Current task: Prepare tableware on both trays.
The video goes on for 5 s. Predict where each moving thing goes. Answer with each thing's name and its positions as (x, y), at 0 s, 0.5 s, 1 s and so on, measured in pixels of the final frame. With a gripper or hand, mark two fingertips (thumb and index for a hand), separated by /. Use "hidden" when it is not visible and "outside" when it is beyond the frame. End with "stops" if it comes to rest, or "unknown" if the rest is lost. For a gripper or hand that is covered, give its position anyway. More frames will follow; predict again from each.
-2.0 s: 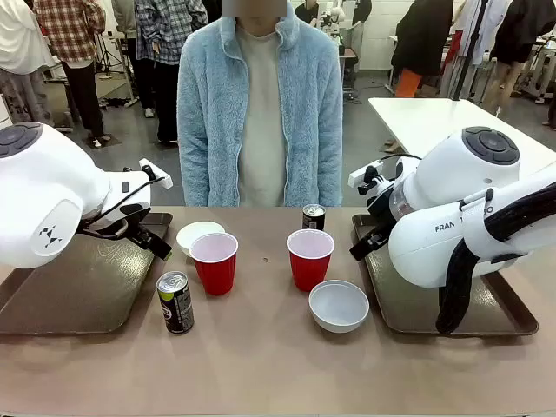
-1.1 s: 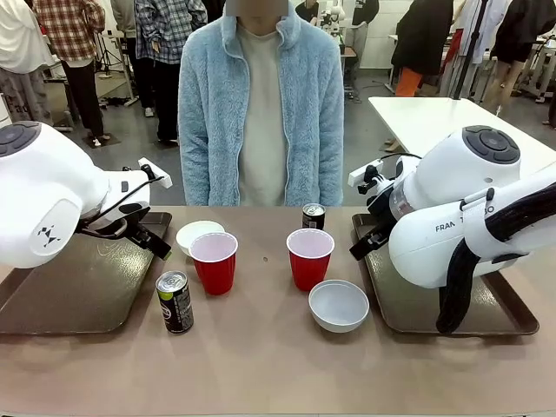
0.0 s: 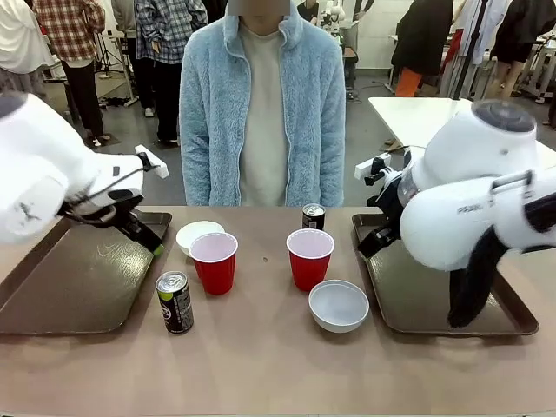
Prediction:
red plastic cup: (214, 262) (214, 262) (214, 262) (214, 262) (214, 262) (214, 262) (214, 262) (214, 262) (217, 259) (252, 137) (197, 157)
hand on the left: outside outside outside outside outside (207, 207)/(199, 218) (209, 186)/(201, 197) (243, 230)/(182, 262) (240, 235)/(195, 256) (254, 106)/(255, 143) (209, 124)/(182, 155)
robot's left gripper: (158, 251)/(130, 230) (88, 253)/(62, 224) (103, 247)/(76, 220) (62, 234)/(37, 232) (5, 243)/outside outside stops
robot's right gripper: (395, 236)/(364, 255) (438, 262)/(399, 283) (445, 261)/(404, 277) (492, 248)/(462, 231) (550, 275)/(526, 249) outside outside outside outside outside/(545, 257) (483, 279)/(433, 261)

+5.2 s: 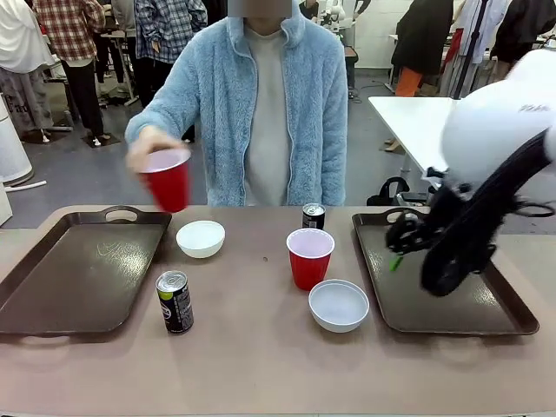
red plastic cup: (167, 179) (64, 217) (63, 229) stops
black soda can: (313, 225) (313, 225) (313, 225) (313, 225) (313, 225) (313, 225) (313, 225) (312, 225) (334, 218) (391, 209) (430, 232)
light gray bowl: (339, 306) (339, 306) (339, 306) (339, 306) (337, 305) (336, 304) (338, 301) (372, 269) (428, 227) (458, 242) (489, 294)
hand on the left: (185, 146)/(139, 172) (88, 199)/(29, 202) (101, 209)/(49, 213) (149, 200)/(138, 199) outside outside outside outside outside outside outside
hand on the right: outside outside outside outside outside outside (305, 200)/(325, 208) (301, 208)/(326, 215) (320, 216)/(340, 218) (377, 210)/(397, 205) (415, 236)/(449, 232)
robot's right gripper: (445, 284)/(395, 269) (418, 285)/(369, 271) (410, 291)/(362, 280) (393, 305)/(348, 301) (374, 306)/(350, 304) (365, 306)/(361, 306) (363, 305)/(362, 305) (396, 266)/(394, 266) (480, 216)/(478, 216) (480, 237)/(478, 237) (545, 295)/(542, 295)

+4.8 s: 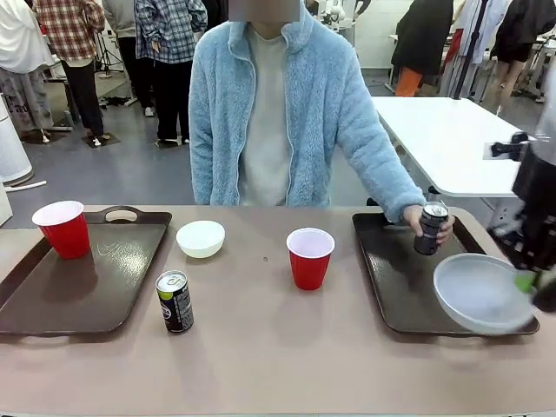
black soda can: (175, 301) (175, 301) (175, 301) (175, 301) (175, 301) (175, 301) (175, 301) (175, 301) (175, 301) (175, 301) (179, 290)
light gray bowl: (485, 294) (494, 295) (467, 270) (448, 252) (439, 248) (440, 273) (437, 291) stops
hand on the left: outside outside outside outside outside outside outside (204, 198)/(196, 206) (185, 208)/(160, 227) (196, 290)/(168, 315) (199, 290)/(180, 310)
hand on the right: (420, 235)/(443, 227) (409, 239)/(457, 239) outside outside outside outside outside outside outside outside outside
robot's right gripper: (519, 282)/(517, 282) (535, 289)/(533, 289) (473, 252)/(472, 251) (465, 245)/(464, 244) (471, 251)/(469, 251) (467, 278)/(465, 277) (478, 291)/(452, 289) (487, 275)/(451, 272) (510, 246)/(461, 243) (518, 237)/(466, 233) (518, 239)/(466, 235)

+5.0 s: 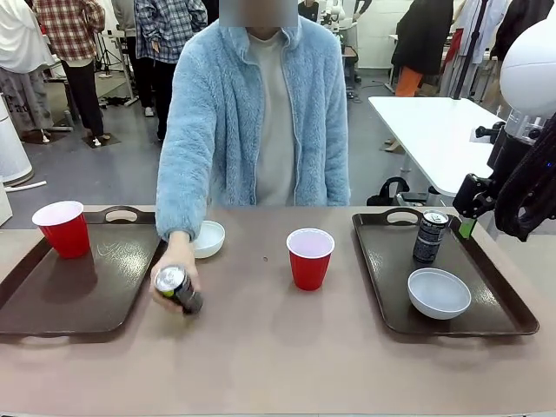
black soda can: (179, 290) (226, 148) (256, 74) (257, 78) (244, 97) (174, 166) (104, 235) (92, 248) stops
hand on the left: (199, 290)/(180, 310) (249, 154)/(236, 169) (243, 64)/(276, 71) (244, 67)/(277, 75) (233, 89)/(261, 95) (172, 162)/(174, 164) (111, 234)/(87, 233) (117, 242)/(82, 223) outside outside outside
robot's left gripper: outside outside outside outside (71, 203)/(32, 187) (112, 231)/(80, 212) (36, 260)/(5, 236) (17, 270)/outside (91, 252)/(55, 235) (172, 233)/(135, 222) (178, 227)/(141, 216)
robot's right gripper: (518, 239)/(466, 235) (517, 235)/(469, 226) outside outside outside stops

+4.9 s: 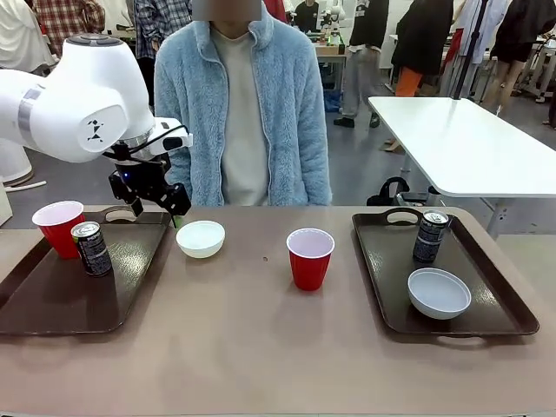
red plastic cup: (310, 259) (310, 259) (310, 259) (310, 259) (313, 256) (328, 244) (344, 235) (361, 238) (378, 242) (392, 244) (392, 244)
white bowl: (201, 239) (201, 239) (201, 239) (201, 239) (201, 239) (201, 238) (193, 237) (153, 238) (113, 239) (80, 243) (79, 260)
hand on the right: outside outside outside outside (305, 241)/(338, 268) (316, 236)/(349, 259) (326, 231)/(357, 250) (329, 224)/(352, 239) (333, 217)/(347, 228) (335, 211)/(343, 220) outside
robot's left gripper: (178, 225)/(142, 215) (178, 230)/(142, 220) (197, 238)/(162, 234) (201, 232)/(169, 229) (196, 236)/(174, 235) (186, 237)/(181, 236) (178, 229)/(177, 229) (122, 205)/(121, 205) (72, 227)/(70, 227) (57, 235)/(55, 235) (56, 240)/(54, 240)

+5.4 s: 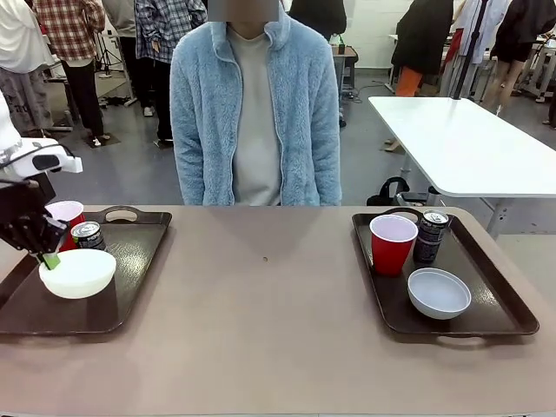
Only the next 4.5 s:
white bowl: (77, 273) (86, 281) (91, 290) (90, 295) stops
robot's left gripper: (54, 268)/(52, 267) (64, 273)/(62, 273) (76, 284)/(63, 281) (83, 278)/(59, 273) (81, 266)/(42, 256) (77, 233)/(32, 226) (79, 234)/(33, 227) (84, 213)/(43, 212) (53, 161)/(33, 186) (2, 168)/outside

